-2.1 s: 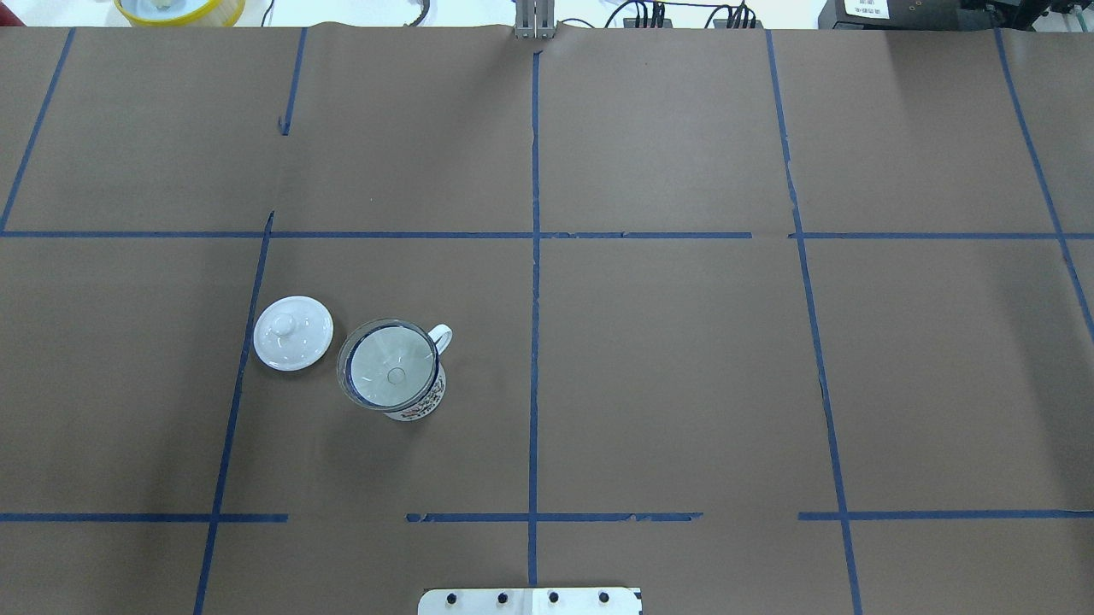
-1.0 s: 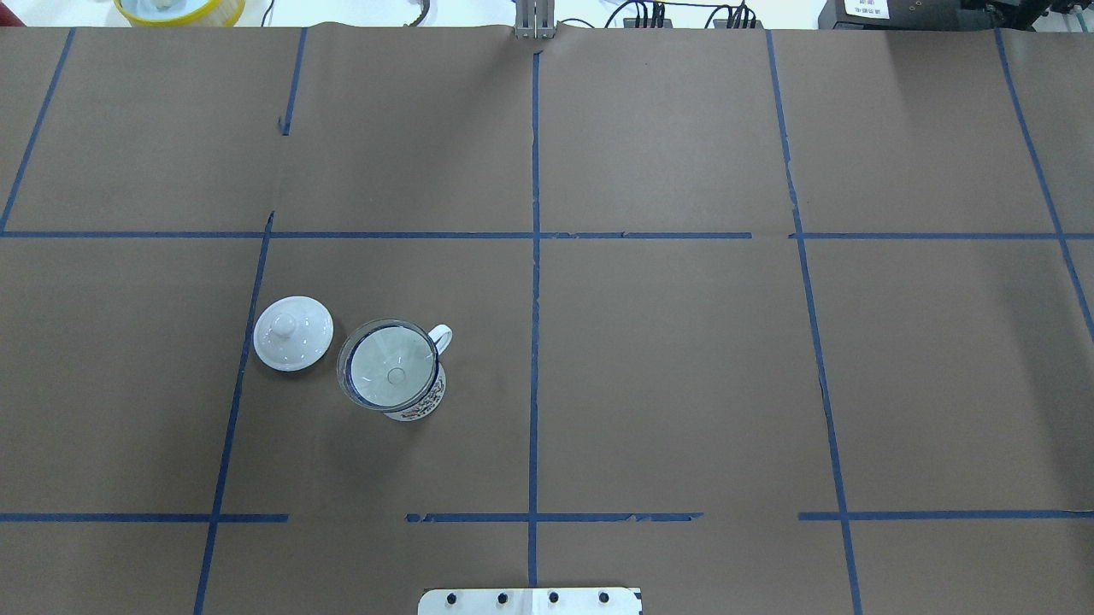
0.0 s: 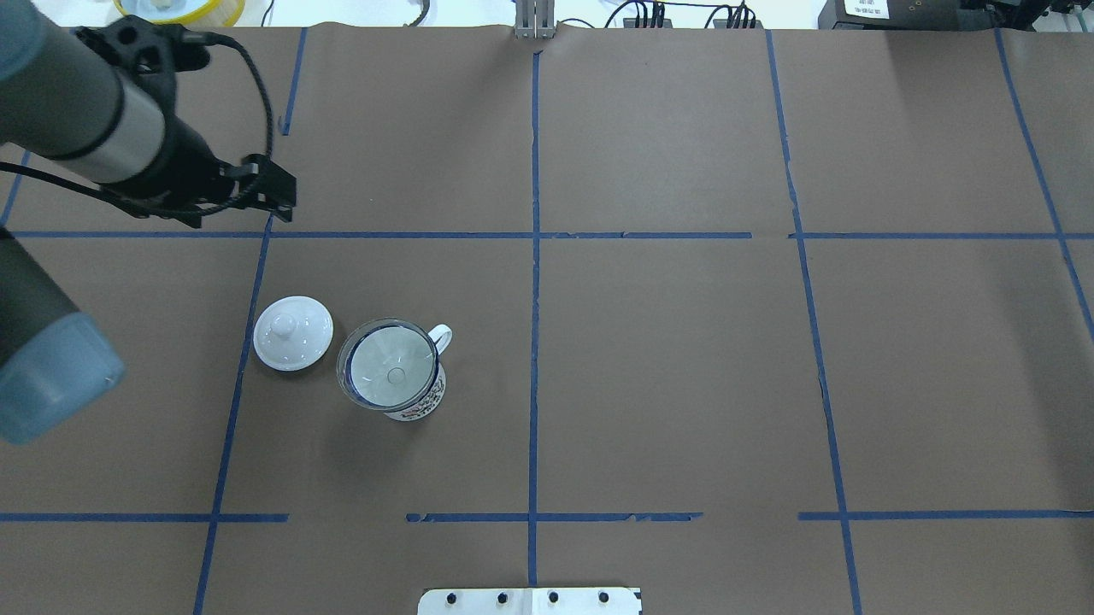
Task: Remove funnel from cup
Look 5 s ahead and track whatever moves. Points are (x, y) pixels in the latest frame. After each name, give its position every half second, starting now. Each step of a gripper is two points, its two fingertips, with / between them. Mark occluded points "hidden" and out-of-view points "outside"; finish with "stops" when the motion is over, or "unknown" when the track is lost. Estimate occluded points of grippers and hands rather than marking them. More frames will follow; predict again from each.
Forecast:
clear glass funnel: (390, 366) (390, 366) (389, 365) (388, 363) (386, 362) (374, 337) (332, 240) (313, 183) (321, 172) (329, 161) (335, 155)
robot's left gripper: (179, 211)/(260, 205) (317, 286)/(397, 283) (378, 363)/(454, 357) (399, 372)/(464, 366) (428, 369)/(447, 367) (426, 347)/(429, 347) (357, 250)/(361, 249) (363, 111)/(365, 109) (339, 53)/(340, 50) (336, 98)/(337, 96) (341, 125)/(341, 122)

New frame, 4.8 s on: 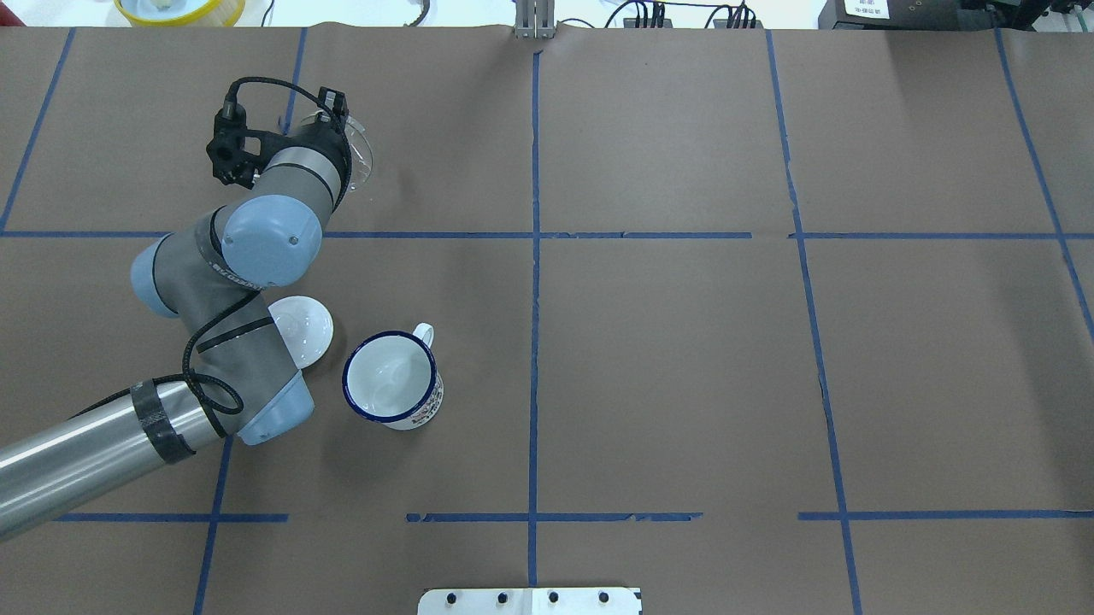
robot's left gripper: (340, 120)/(341, 117) (341, 120)/(341, 118) (341, 116)/(342, 114) (341, 125)/(345, 108) (333, 143)/(352, 92) (326, 153)/(360, 109) (272, 215)/(319, 184) (226, 267)/(285, 249) (219, 277)/(284, 270) (243, 286)/(307, 281) (260, 312)/(323, 308)

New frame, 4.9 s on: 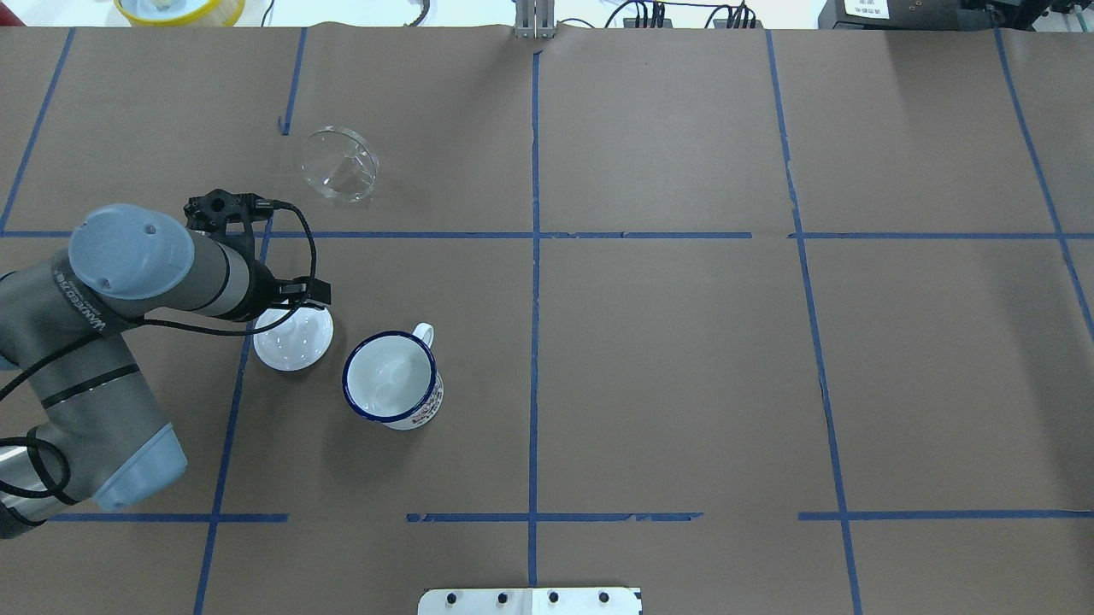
white round lid with knob: (292, 333) (292, 333) (292, 333) (295, 332) (289, 324) (279, 315) (284, 313) (330, 343) (375, 373) (391, 381) (390, 378)
robot's left gripper: (258, 308)/(321, 304) (264, 322)/(324, 319) (270, 325)/(312, 323) (273, 324)/(308, 323) (275, 319)/(300, 318) (252, 301)/(280, 299) (275, 314)/(306, 308) (350, 368)/(379, 359) (367, 373)/(395, 365) (370, 371)/(399, 363) (366, 362)/(394, 354)

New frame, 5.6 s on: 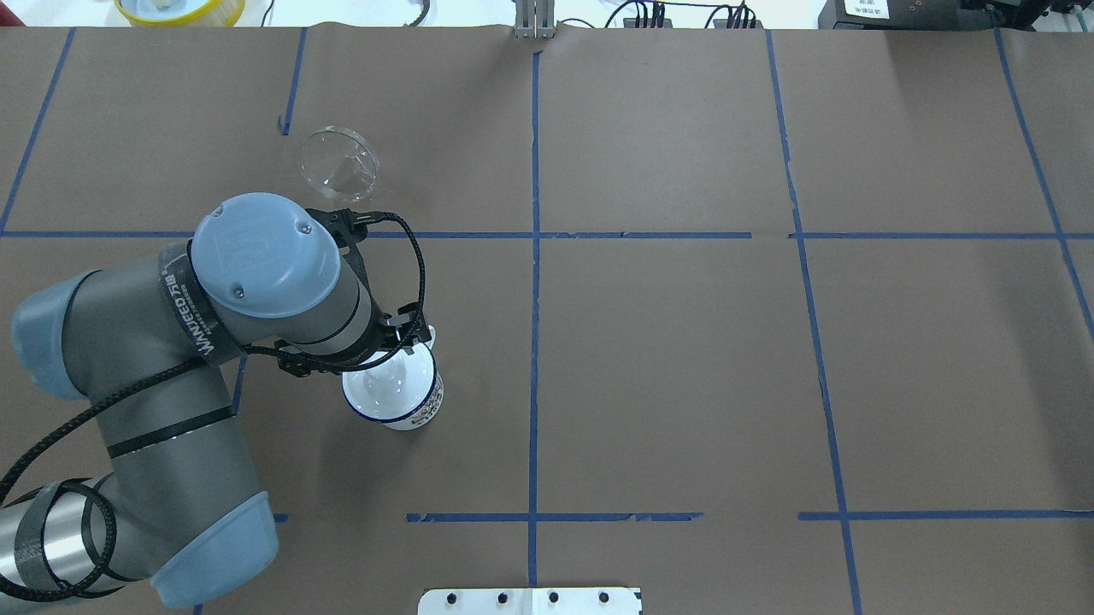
robot's left gripper: (351, 363)/(401, 349) (335, 357)/(411, 338) (296, 253)/(375, 246) (183, 125)/(262, 132) outside/(67, 78) outside outside outside stops

